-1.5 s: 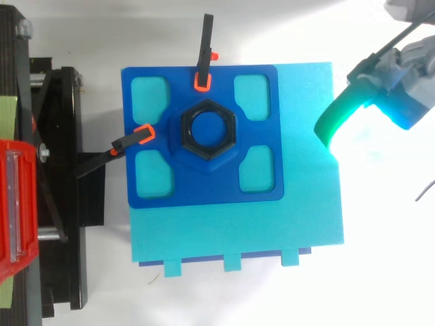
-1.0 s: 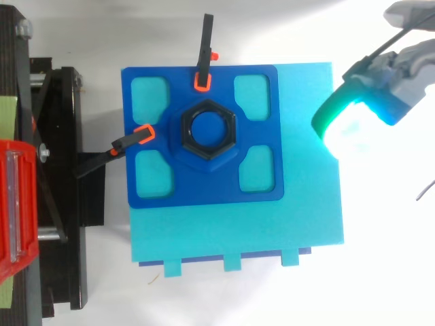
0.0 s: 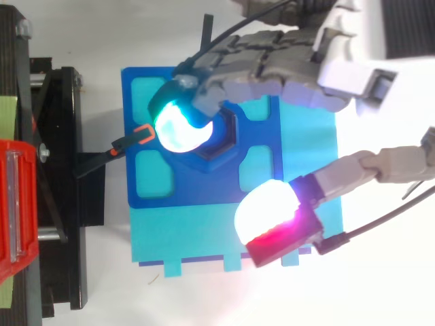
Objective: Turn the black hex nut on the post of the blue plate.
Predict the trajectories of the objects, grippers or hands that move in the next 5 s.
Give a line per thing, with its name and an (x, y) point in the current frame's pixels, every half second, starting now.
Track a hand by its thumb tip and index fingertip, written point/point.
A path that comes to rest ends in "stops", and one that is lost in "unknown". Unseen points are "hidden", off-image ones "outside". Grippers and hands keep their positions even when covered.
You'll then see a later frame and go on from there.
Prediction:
five-fingered robot hand: (246, 234)/(165, 139) (237, 239)/(163, 149) (228, 243)/(161, 160) (219, 247)/(159, 170) (224, 223)/(163, 151) (229, 197)/(166, 128) (233, 168)/(168, 99) (212, 186)/(148, 112) (199, 215)/(138, 139) (204, 232)/(146, 156) (210, 239)/(153, 165)

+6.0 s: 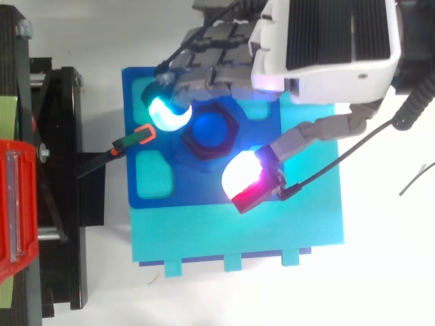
five-fingered robot hand: (231, 189)/(164, 120) (244, 151)/(184, 92) (212, 179)/(143, 105) (208, 221)/(146, 147) (206, 249)/(150, 176) (218, 222)/(160, 155) (227, 187)/(162, 122) (233, 167)/(173, 103) (211, 207)/(147, 136) (203, 245)/(142, 170) (214, 235)/(155, 164)

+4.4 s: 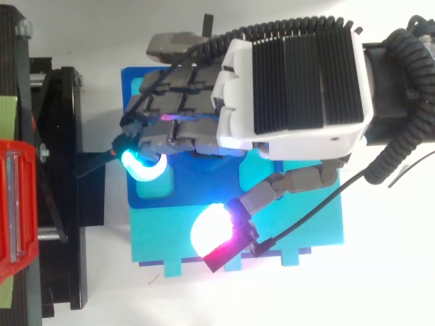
five-fingered robot hand: (200, 245)/(139, 170) (212, 242)/(154, 170) (223, 209)/(161, 140) (233, 170)/(169, 105) (222, 171)/(155, 103) (209, 226)/(145, 151) (213, 244)/(152, 170) (220, 231)/(160, 161) (230, 201)/(164, 135) (241, 173)/(173, 111) (228, 188)/(161, 121)

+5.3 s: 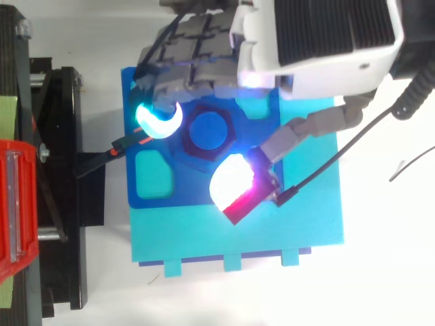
five-fingered robot hand: (220, 198)/(154, 127) (218, 224)/(155, 152) (217, 251)/(155, 177) (221, 237)/(159, 165) (227, 213)/(163, 144) (233, 189)/(167, 122) (242, 162)/(178, 99) (239, 160)/(174, 97) (220, 190)/(151, 119) (215, 225)/(148, 153) (216, 246)/(153, 175)

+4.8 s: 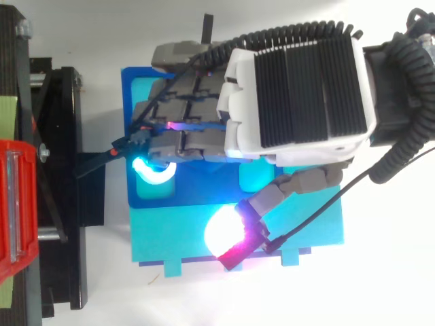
five-fingered robot hand: (215, 245)/(150, 173) (218, 242)/(156, 172) (222, 226)/(160, 158) (228, 207)/(164, 141) (234, 188)/(167, 124) (239, 172)/(171, 109) (232, 174)/(167, 108) (219, 199)/(152, 128) (223, 217)/(147, 150) (223, 197)/(152, 150) (225, 190)/(157, 151)

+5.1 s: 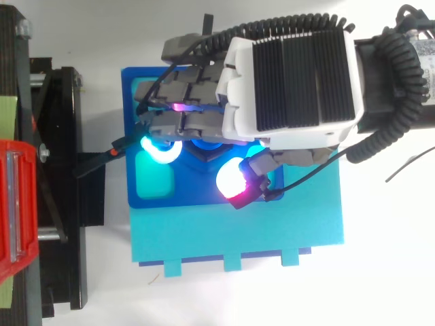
five-fingered robot hand: (226, 188)/(158, 151) (224, 190)/(156, 152) (225, 187)/(157, 149) (224, 186)/(156, 145) (222, 189)/(151, 144) (223, 188)/(153, 144) (224, 184)/(157, 141) (223, 182)/(157, 138) stops

